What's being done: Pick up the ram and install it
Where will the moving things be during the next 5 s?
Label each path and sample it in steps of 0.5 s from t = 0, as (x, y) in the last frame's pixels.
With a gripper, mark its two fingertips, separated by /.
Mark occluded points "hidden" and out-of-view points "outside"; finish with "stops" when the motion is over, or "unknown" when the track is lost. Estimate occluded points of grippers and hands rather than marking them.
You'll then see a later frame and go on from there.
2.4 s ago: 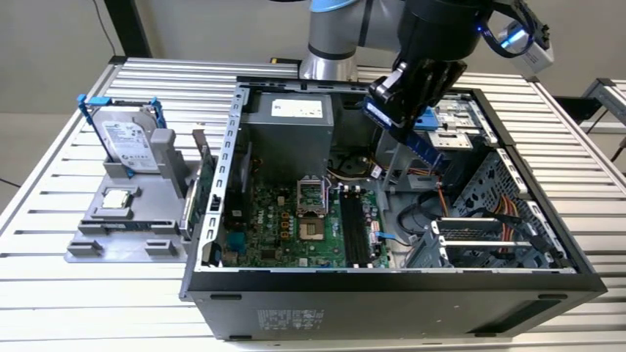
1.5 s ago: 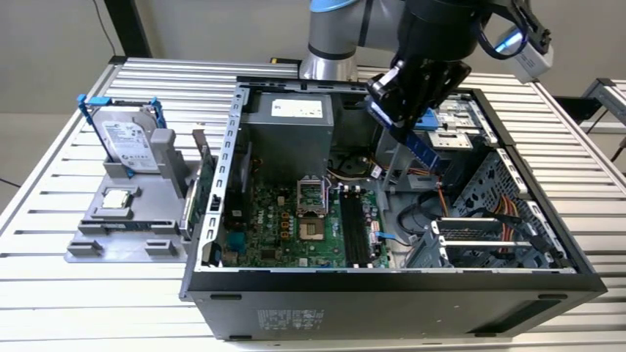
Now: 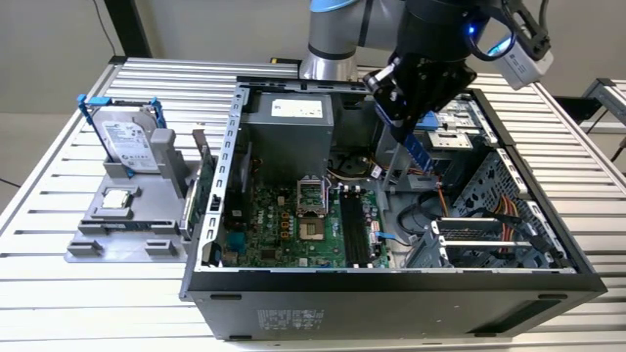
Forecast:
RAM stick: (401, 133) (401, 134) (401, 134) (401, 135) (401, 136) (401, 139) (400, 141) (399, 143) (399, 145) (398, 148) (397, 151)
gripper: (400, 137)/(400, 137) (400, 137)/(400, 137) (400, 137)/(400, 137) (400, 137)/(400, 137) (400, 139)/(400, 139) (399, 141)/(399, 141) (398, 143)/(398, 143) (398, 145)/(398, 145) (397, 146)/(397, 146) (396, 149)/(396, 149) (396, 152)/(396, 152)

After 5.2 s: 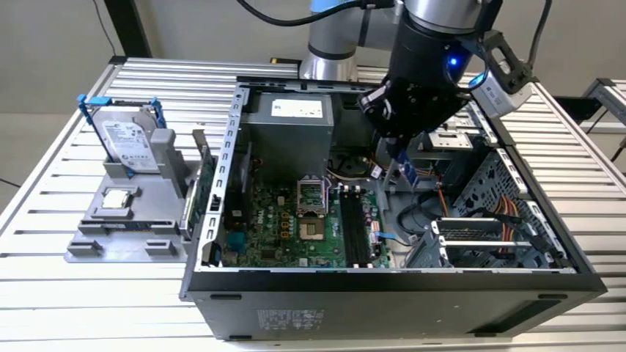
RAM stick: (396, 153) (396, 155) (395, 158) (393, 160) (393, 162) (392, 164) (392, 166) (392, 168) (391, 170) stops
gripper: (395, 153)/(395, 153) (394, 156)/(394, 156) (393, 158)/(393, 158) (393, 161)/(393, 161) (392, 163)/(392, 163) (391, 165)/(391, 165) (391, 167)/(391, 167) (390, 169)/(390, 169) (390, 171)/(390, 171) stops

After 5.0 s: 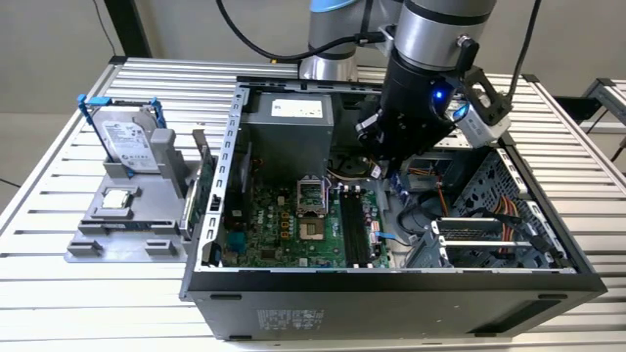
RAM stick: (389, 173) (389, 175) (388, 176) (388, 178) (387, 180) (387, 181) (386, 183) (384, 185) (384, 187) stops
gripper: (388, 174)/(388, 174) (388, 175)/(388, 175) (387, 177)/(387, 177) (386, 179)/(386, 179) (386, 181)/(386, 181) (385, 182)/(385, 182) (384, 184)/(384, 184) (384, 186)/(384, 186) (383, 187)/(383, 187) stops

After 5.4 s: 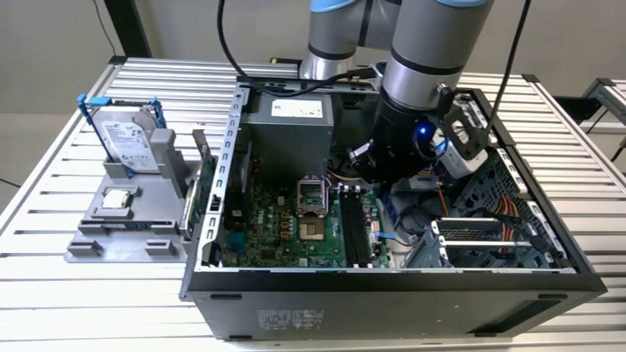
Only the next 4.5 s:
RAM stick: (381, 193) (380, 195) (378, 196) (377, 198) (375, 199) (373, 201) (371, 202) stops
gripper: (381, 194)/(381, 194) (380, 197)/(380, 197) (379, 199)/(379, 199) (378, 201)/(378, 201) (376, 203)/(376, 203) (375, 204)/(375, 204) (374, 205)/(374, 205) stops

